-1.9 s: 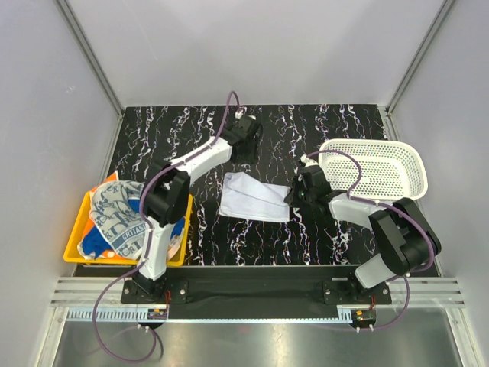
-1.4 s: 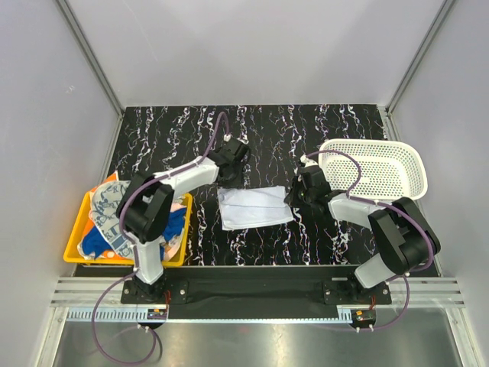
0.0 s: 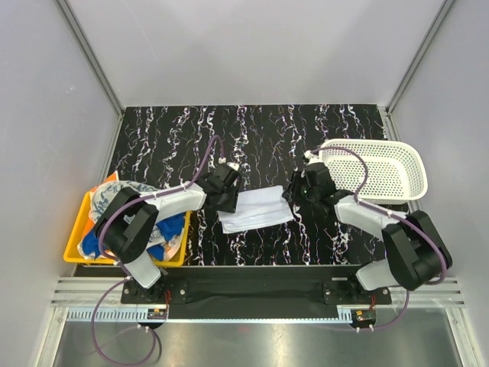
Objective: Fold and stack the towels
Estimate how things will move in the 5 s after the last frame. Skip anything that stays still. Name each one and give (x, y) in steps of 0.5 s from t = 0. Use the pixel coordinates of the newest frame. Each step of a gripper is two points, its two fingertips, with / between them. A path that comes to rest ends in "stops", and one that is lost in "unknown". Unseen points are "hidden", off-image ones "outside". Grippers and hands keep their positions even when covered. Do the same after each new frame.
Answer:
robot's left gripper: (224, 207)/(233, 209) (219, 203)/(234, 206) (216, 218)/(230, 218) (217, 209)/(231, 209) (214, 206)/(228, 205) (217, 208)/(227, 207) (220, 207)/(224, 207) (219, 208)/(222, 208) (218, 203)/(222, 203) (220, 202)/(220, 202) (222, 198)/(222, 198)
robot's right gripper: (283, 195)/(290, 195) (283, 195)/(294, 197) (282, 211)/(288, 212) (281, 212)/(289, 214) (282, 207)/(290, 208) (282, 210)/(289, 211) (283, 211)/(287, 212) (284, 209)/(284, 209) (284, 207)/(284, 207) (284, 205)/(284, 205) (287, 201)/(287, 201)

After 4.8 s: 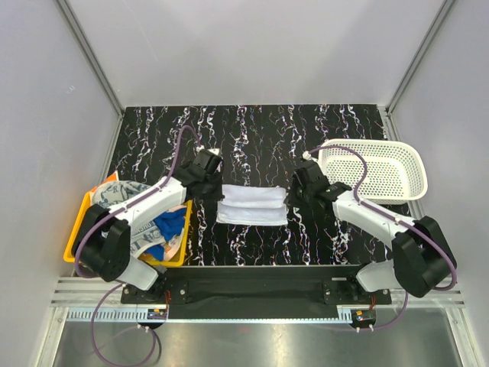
pale lavender towel: (253, 205) (254, 209) (254, 210) (254, 212) (254, 216) (254, 216) (254, 216) (255, 216) (264, 212) (302, 187) (337, 171)
robot's left gripper: (221, 198)/(221, 198) (220, 212)/(220, 212) (222, 217)/(222, 217) (221, 217)/(221, 217) (221, 227)/(224, 227) (210, 216)/(221, 216) (219, 215)/(228, 216) (218, 220)/(226, 220) (214, 208)/(225, 209) (210, 209)/(222, 211) (211, 215)/(221, 217)
robot's right gripper: (286, 201)/(286, 201) (288, 208)/(288, 208) (290, 215)/(290, 215) (290, 213)/(290, 213) (289, 230)/(291, 230) (288, 216)/(300, 219) (284, 215)/(295, 216) (280, 215)/(283, 215) (291, 209)/(291, 209) (326, 175)/(326, 175) (365, 162)/(365, 162)

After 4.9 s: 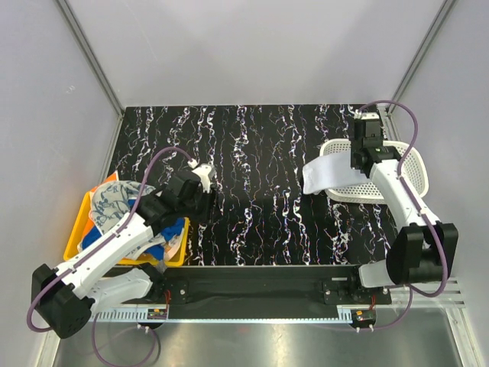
pale lavender towel: (336, 171) (343, 169) (354, 166) (366, 170) (371, 169) stops
blue and white patterned towel: (128, 216) (128, 216) (128, 216) (128, 216) (128, 216) (128, 216) (128, 216) (129, 216) (131, 213) (145, 192) (168, 161)
robot's left gripper: (211, 214)/(221, 216) (212, 215)/(222, 218) (212, 216)/(222, 220) (212, 216)/(222, 220) (213, 217)/(223, 221) (201, 212)/(214, 214) (139, 193)/(156, 181) (122, 199)/(130, 191) (114, 179)/(114, 179) (115, 163)/(115, 163) (149, 128)/(149, 128)
robot's right gripper: (362, 163)/(362, 163) (372, 165)/(372, 165) (384, 163)/(384, 163) (389, 164)/(389, 164) (388, 162)/(401, 162) (374, 148)/(400, 155) (288, 177)/(312, 178) (282, 181)/(305, 181) (282, 182)/(304, 181) (281, 182)/(304, 181) (284, 177)/(307, 177)

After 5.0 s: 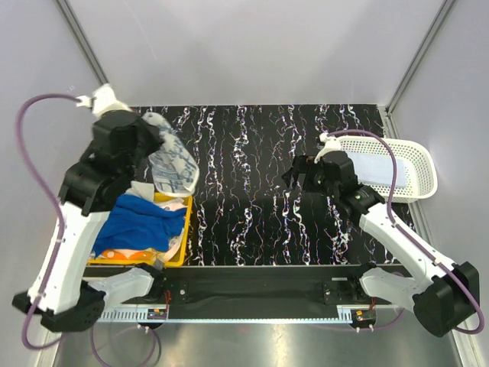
blue and white patterned towel: (170, 158) (231, 184) (255, 194) (254, 193) (254, 193) (254, 193) (254, 193) (258, 192) (262, 193) (265, 193) (267, 181)
robot's left gripper: (157, 128)/(157, 128) (230, 151)/(231, 150) (222, 190)/(236, 187) (227, 220)/(241, 216) (227, 228)/(241, 226) (233, 227)/(233, 227) (231, 227)/(231, 227) (230, 219)/(230, 219) (230, 209)/(230, 209) (229, 209)/(229, 209) (229, 153)/(229, 153)
robot's right gripper: (284, 176)/(307, 176) (289, 168)/(313, 170) (283, 183)/(303, 185) (281, 193)/(293, 195) (279, 190)/(286, 191) (278, 192)/(290, 193) (277, 198)/(287, 198) (284, 197)/(285, 197) (285, 185)/(288, 185) (288, 191)/(288, 191) (295, 125)/(295, 125)

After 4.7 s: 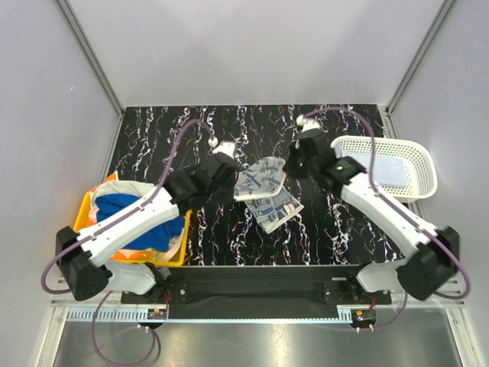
blue and white patterned towel: (266, 193) (269, 170) (267, 174) (263, 173) (258, 169) (256, 178) (256, 182) stops
robot's left gripper: (232, 194)/(232, 194) (213, 138)/(213, 138) (201, 132)/(201, 132) (210, 119)/(210, 119) (229, 114)/(229, 114) (225, 157)/(225, 157) (219, 187)/(227, 183) (226, 190)/(230, 188) (224, 191)/(229, 189) (226, 191)/(232, 189) (228, 192)/(231, 191)
robot's right gripper: (285, 169)/(285, 169) (310, 112)/(310, 112) (320, 116)/(320, 116) (299, 112)/(299, 112) (292, 119)/(292, 119) (290, 156)/(290, 156) (286, 182)/(286, 182) stops

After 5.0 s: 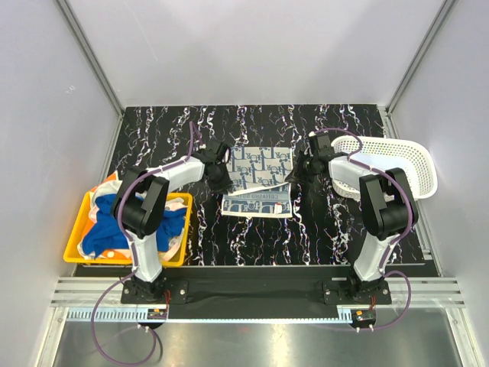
robot's left gripper: (228, 192)/(231, 191) (229, 190)/(229, 190) (229, 187)/(229, 187) (226, 181)/(226, 181) (223, 187)/(223, 187) (222, 190)/(222, 190) (222, 201)/(222, 201) stops
robot's right gripper: (287, 181)/(287, 181) (287, 180)/(287, 180) (289, 178)/(289, 178) (290, 182)/(290, 182) (288, 188)/(288, 188) (287, 191)/(287, 191) (286, 204)/(287, 205) (284, 204)/(291, 207) (288, 206)/(292, 207) (291, 206)/(291, 206) (291, 202)/(291, 202)

